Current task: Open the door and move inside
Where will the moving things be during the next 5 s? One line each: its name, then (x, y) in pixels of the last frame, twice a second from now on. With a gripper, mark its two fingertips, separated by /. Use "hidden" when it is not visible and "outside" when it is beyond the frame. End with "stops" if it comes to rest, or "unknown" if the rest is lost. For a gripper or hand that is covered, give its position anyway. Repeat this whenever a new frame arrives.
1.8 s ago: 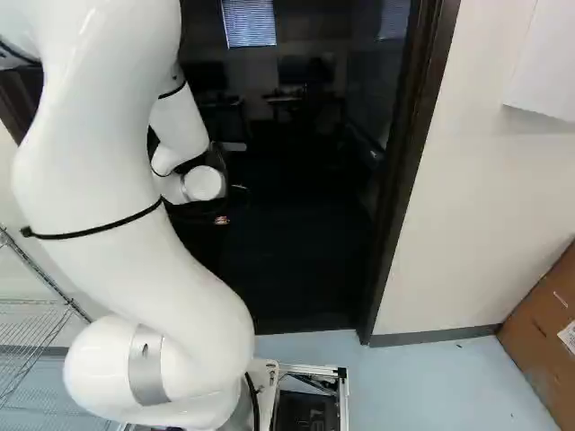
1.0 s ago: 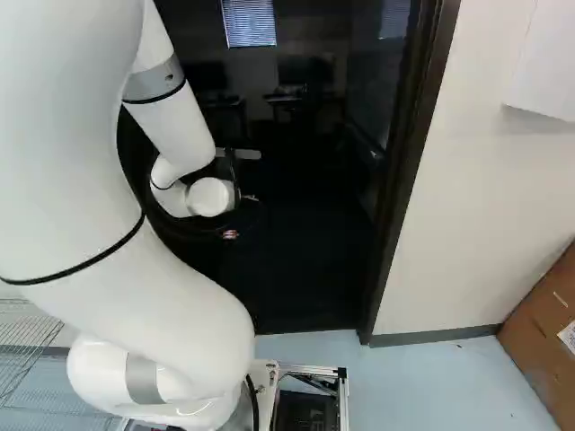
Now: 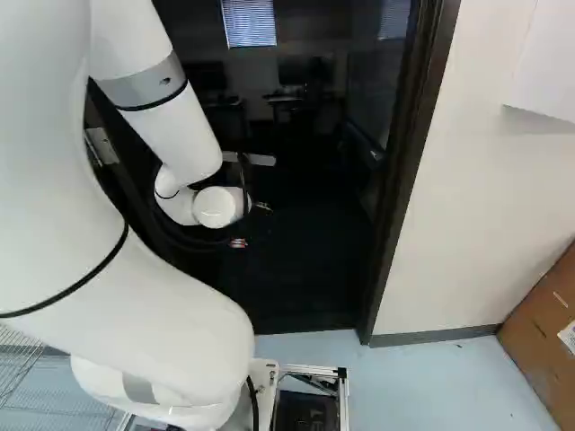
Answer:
dark door with lever handle: (148, 144) (148, 144) (148, 144) (148, 144) (148, 144) (148, 146) (146, 151) (140, 160) (140, 174) (128, 189) (112, 205)

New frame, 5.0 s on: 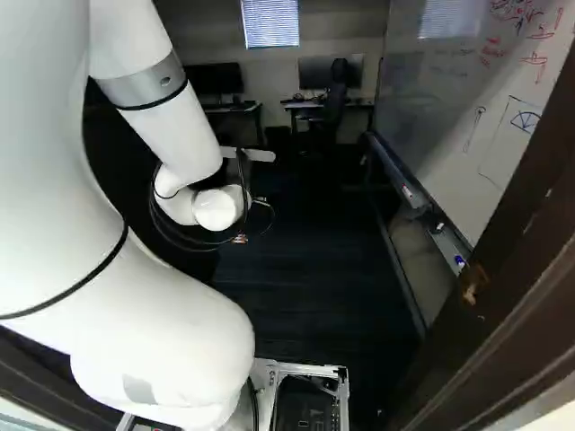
dark door with lever handle: (112, 205) (102, 216) (91, 228) (81, 240) (69, 259) (61, 276) (52, 299) (43, 328) (36, 353) (30, 376) (24, 399)

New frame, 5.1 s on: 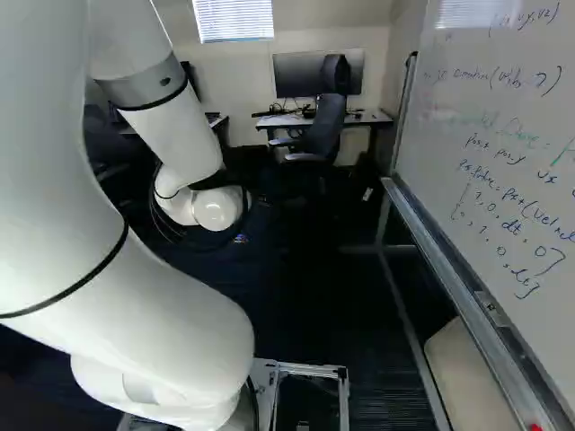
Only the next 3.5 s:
black robot gripper: (277, 191)/(252, 189) (277, 191)/(252, 189) (277, 191)/(252, 189) (279, 193)/(254, 191) (285, 199)/(257, 196) (291, 204)/(261, 201) stops

